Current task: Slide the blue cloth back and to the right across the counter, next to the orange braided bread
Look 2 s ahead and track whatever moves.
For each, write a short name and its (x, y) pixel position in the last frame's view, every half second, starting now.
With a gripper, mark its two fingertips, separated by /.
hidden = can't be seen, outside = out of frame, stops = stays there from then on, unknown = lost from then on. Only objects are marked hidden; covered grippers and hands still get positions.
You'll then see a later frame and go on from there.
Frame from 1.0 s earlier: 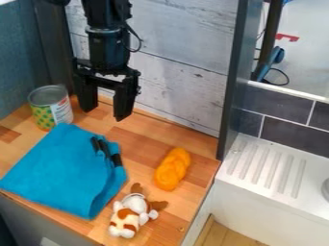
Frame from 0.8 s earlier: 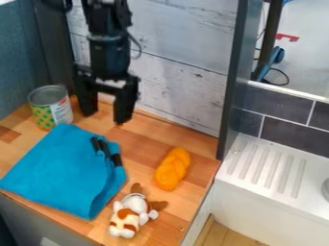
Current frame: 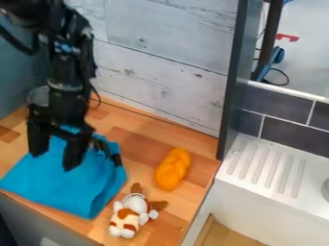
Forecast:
blue cloth: (67, 171) (67, 171) (67, 169) (96, 152) (117, 141)
black robot gripper: (39, 155)/(70, 168) (35, 176)/(62, 191) (36, 182)/(61, 195) (67, 163)/(90, 176) (89, 149)/(112, 162)

